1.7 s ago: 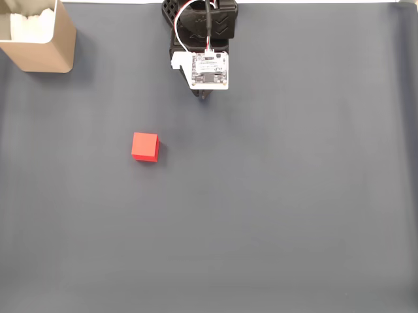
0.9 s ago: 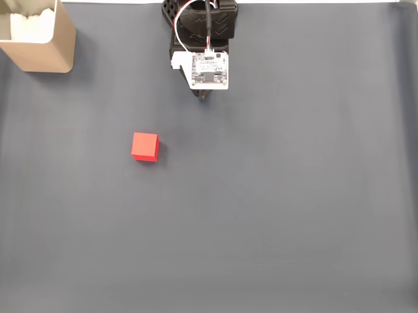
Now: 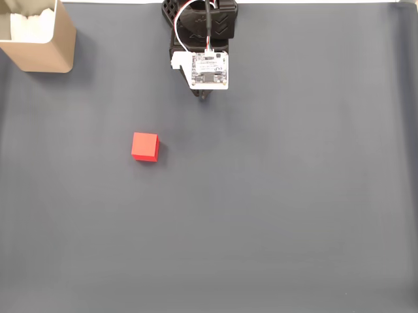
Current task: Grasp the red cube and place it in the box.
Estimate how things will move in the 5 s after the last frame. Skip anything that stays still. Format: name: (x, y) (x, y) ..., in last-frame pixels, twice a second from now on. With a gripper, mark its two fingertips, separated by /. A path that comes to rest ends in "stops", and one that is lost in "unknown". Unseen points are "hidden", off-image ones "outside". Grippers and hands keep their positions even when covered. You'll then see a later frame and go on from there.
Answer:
gripper: (206, 90)/(206, 90) (206, 90)/(206, 90) (207, 108)/(207, 108) (211, 108)/(211, 108) (182, 104)/(182, 104) (135, 98)/(138, 95) (125, 102)/(143, 77) (118, 116)/(135, 86) (137, 130)/(149, 97) (135, 136)/(150, 101) (128, 143)/(144, 109)

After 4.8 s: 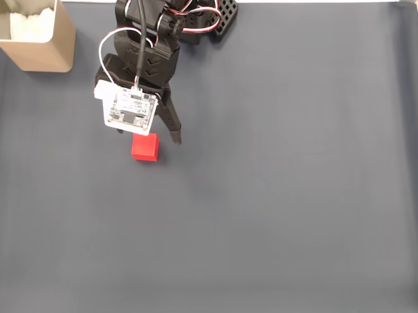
red cube: (145, 147) (145, 147) (145, 147) (145, 147) (145, 147) (145, 147) (145, 147) (145, 145) (129, 135) (96, 108) (58, 73)
gripper: (129, 140)/(145, 106) (128, 145)/(144, 111) (134, 145)/(148, 110) (135, 147)/(149, 112) (138, 149)/(152, 114) (139, 151)/(152, 119) (139, 152)/(145, 137) (139, 151)/(144, 138) (125, 148)/(135, 135) (71, 121)/(88, 112) (20, 82)/(42, 79)

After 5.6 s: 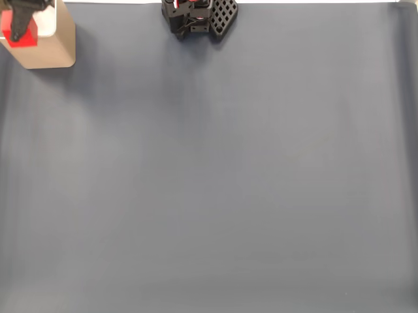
red cube: (20, 29) (19, 16) (18, 7) (16, 5) (15, 4) (14, 2) (17, 2) (24, 10) (38, 31) (41, 35) (41, 35)
gripper: outside outside outside outside outside outside outside outside/(15, 10) outside/(59, 10) outside/(57, 9) outside/(48, 10)

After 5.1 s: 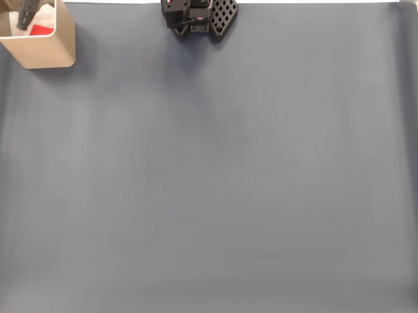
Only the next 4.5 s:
gripper: outside/(33, 9) outside (1, 47)/(1, 47) (85, 112)/(85, 112) (178, 139)/(178, 139) (212, 127)/(212, 127) (218, 119)/(218, 119) (215, 113)/(215, 113) (212, 100)/(212, 100) (209, 92)/(209, 92)

